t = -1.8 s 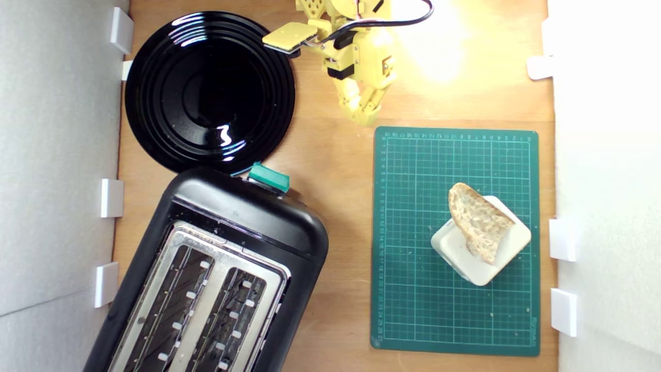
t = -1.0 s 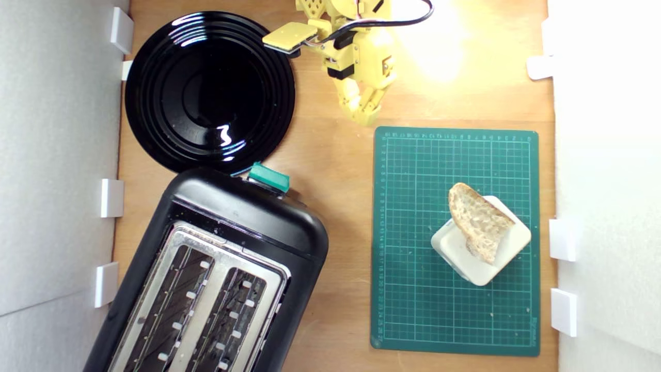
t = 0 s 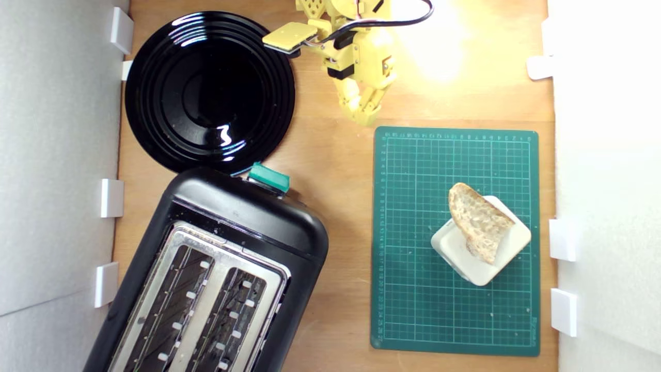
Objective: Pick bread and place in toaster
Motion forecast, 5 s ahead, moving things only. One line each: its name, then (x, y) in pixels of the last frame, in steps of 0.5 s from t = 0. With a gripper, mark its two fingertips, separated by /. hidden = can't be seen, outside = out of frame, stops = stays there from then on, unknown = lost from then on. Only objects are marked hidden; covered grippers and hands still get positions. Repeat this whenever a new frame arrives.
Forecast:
yellow robot gripper: (357, 119)/(366, 124) (357, 119)/(366, 124) (357, 119)/(366, 124) (357, 119)/(366, 124) (367, 136)/(376, 141) (389, 157)/(398, 160) (414, 160)/(423, 163) (423, 161)/(434, 162) (425, 162)/(441, 163) (425, 168)/(452, 171) (427, 174)/(461, 178)

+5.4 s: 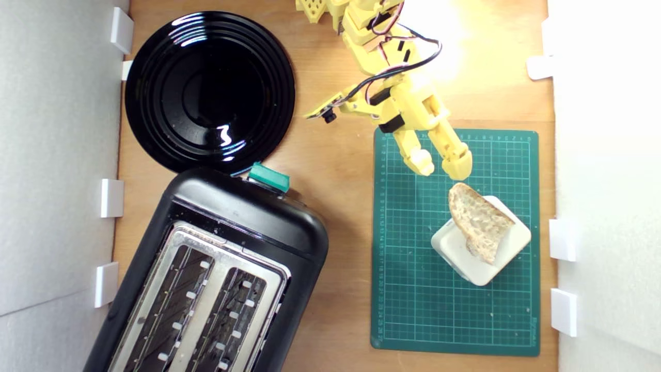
slice of bread: (480, 222) (480, 222) (480, 222) (480, 222) (480, 222) (481, 223) (481, 224) (495, 233) (496, 261) (427, 258) (349, 205)
yellow robot gripper: (427, 174)/(461, 178) (437, 182)/(465, 190) (448, 190)/(474, 199) (454, 194)/(480, 204) (455, 197)/(483, 208) (456, 199)/(479, 208) (460, 200)/(475, 207) (470, 206)/(487, 211) (460, 222)/(483, 224) (386, 211)/(419, 205) (312, 158)/(366, 145)

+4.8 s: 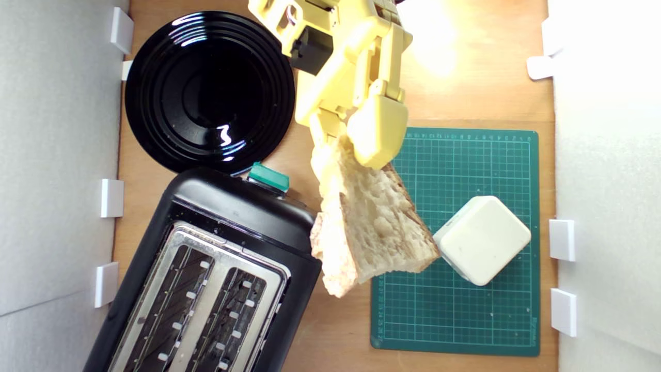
slice of bread: (368, 219) (321, 184) (242, 184) (207, 167) (202, 178) (198, 188) (188, 214) (176, 228) (183, 249) (171, 261) (174, 263)
yellow robot gripper: (329, 178)/(371, 164) (286, 129)/(359, 116) (224, 112)/(297, 123) (194, 109)/(248, 130) (190, 126)/(238, 147) (186, 143)/(228, 164) (178, 169)/(217, 191) (167, 185)/(203, 207) (174, 207)/(210, 229) (163, 221)/(196, 244) (163, 226)/(195, 247)

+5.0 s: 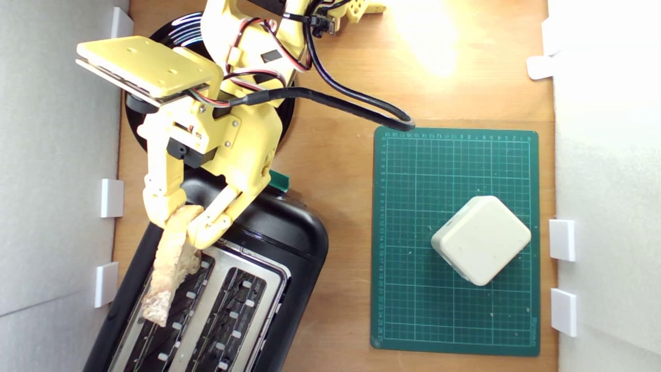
slice of bread: (174, 263) (172, 275) (174, 289) (178, 292) (182, 296) stops
yellow robot gripper: (163, 226)/(195, 247) (163, 238)/(194, 259) (164, 256)/(194, 276) (163, 263)/(194, 283) (154, 252)/(208, 283) (132, 212)/(201, 253) (215, 146)/(265, 150) (322, 124)/(368, 117) (335, 127)/(380, 126) (330, 134)/(369, 140) (327, 127)/(361, 137)

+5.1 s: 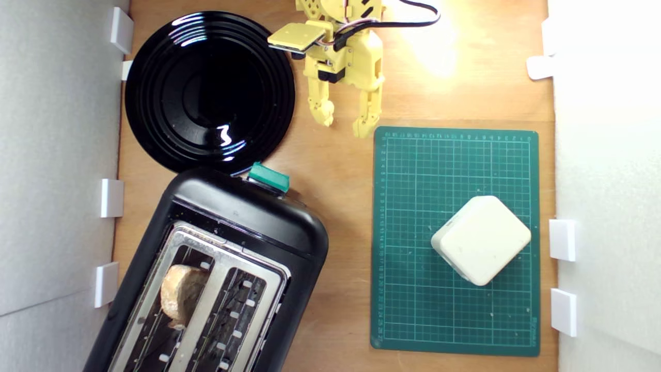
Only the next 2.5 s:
yellow robot gripper: (326, 125)/(359, 136) (336, 123)/(349, 128) (343, 121)/(350, 126) (335, 121)/(342, 127) stops

